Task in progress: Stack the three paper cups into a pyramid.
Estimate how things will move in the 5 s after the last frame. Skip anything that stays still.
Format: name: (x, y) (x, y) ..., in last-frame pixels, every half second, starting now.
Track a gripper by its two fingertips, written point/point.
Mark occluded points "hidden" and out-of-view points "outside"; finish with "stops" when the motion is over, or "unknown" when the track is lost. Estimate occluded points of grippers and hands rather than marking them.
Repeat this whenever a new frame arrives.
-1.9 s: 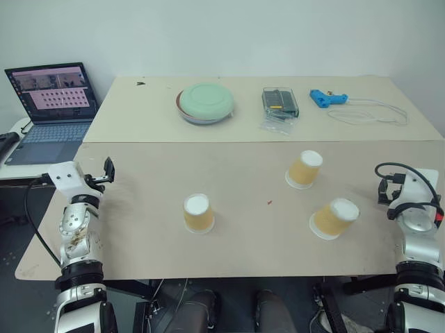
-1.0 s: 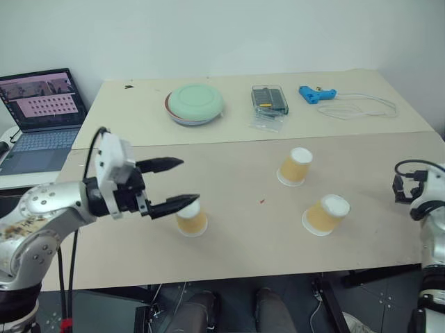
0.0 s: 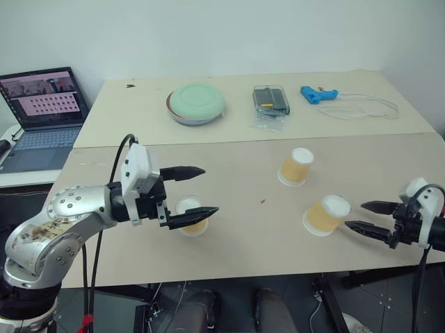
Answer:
yellow paper cup: (325, 215) (320, 213) (316, 211) (313, 209) (283, 190) (245, 180) (232, 186) stops
left gripper: (206, 171)/(220, 208) (204, 169)/(218, 205) (203, 165)/(218, 200) (203, 163)/(219, 198) (192, 160)/(208, 194) (178, 158)/(197, 189) (177, 160)/(196, 191) (178, 160)/(197, 191) (181, 158)/(199, 190) (184, 159)/(202, 190) (188, 157)/(205, 188)
right gripper: (344, 223)/(360, 205) (331, 220)/(345, 200) (317, 217)/(332, 194) (310, 212)/(323, 192) (282, 193)/(294, 170) (246, 183)/(254, 158) (229, 188)/(234, 166) (226, 190)/(230, 167) (247, 179)/(253, 151) (271, 152)/(293, 138) (281, 166)/(305, 157)

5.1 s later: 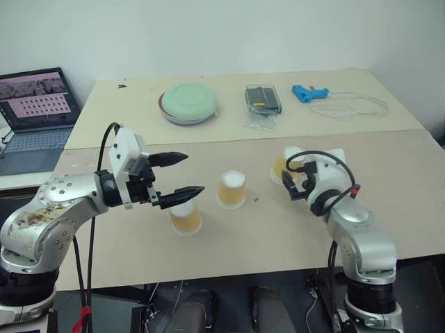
yellow paper cup: (286, 166) (285, 165) (284, 164) (280, 161) (269, 194) (260, 192) (261, 189) (258, 190) stops
left gripper: (188, 156)/(205, 187) (187, 156)/(204, 187) (186, 155)/(203, 186) (184, 155)/(202, 186) (184, 154)/(202, 185) (183, 153)/(202, 185) (183, 153)/(203, 185) (183, 154)/(202, 185) (179, 157)/(199, 187) (165, 174)/(187, 200) (150, 190)/(176, 213)
right gripper: (283, 171)/(306, 162) (278, 164)/(300, 157) (277, 156)/(296, 149) (273, 147)/(291, 142) (257, 188)/(270, 171) (247, 188)/(258, 170) (247, 185)/(258, 167) (243, 188)/(254, 168) (243, 189)/(254, 166) (253, 193)/(262, 166) (264, 198)/(270, 166)

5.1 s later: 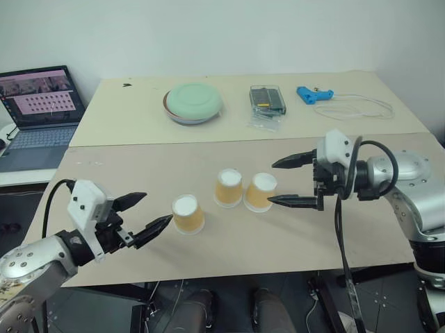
yellow paper cup: (188, 214) (188, 214) (188, 213) (187, 212) (172, 159) (214, 142) (249, 155) (250, 160) (250, 163) (251, 165) (251, 168)
left gripper: (147, 194)/(173, 215) (166, 200)/(188, 219) (180, 193)/(199, 214) (183, 194)/(201, 211) (167, 139)/(187, 160) (212, 121)/(227, 142) (250, 135)/(260, 156) (253, 140)/(261, 161) (255, 141)/(262, 163) (256, 134)/(261, 156) (258, 126)/(261, 150)
right gripper: (266, 198)/(271, 166) (272, 197)/(277, 163) (276, 196)/(284, 162) (277, 195)/(286, 161) (275, 193)/(285, 159) (275, 194)/(285, 162) (275, 196)/(287, 165) (275, 196)/(288, 166) (275, 197)/(288, 168) (275, 196)/(288, 166) (274, 194)/(288, 165)

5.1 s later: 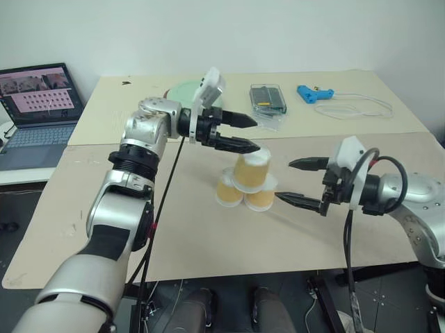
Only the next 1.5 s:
left gripper: (258, 124)/(261, 148) (226, 94)/(237, 116) (132, 99)/(156, 103) (91, 163)/(95, 157)
right gripper: (274, 194)/(288, 164) (278, 193)/(291, 164) (306, 190)/(324, 169) (331, 169)/(351, 164)

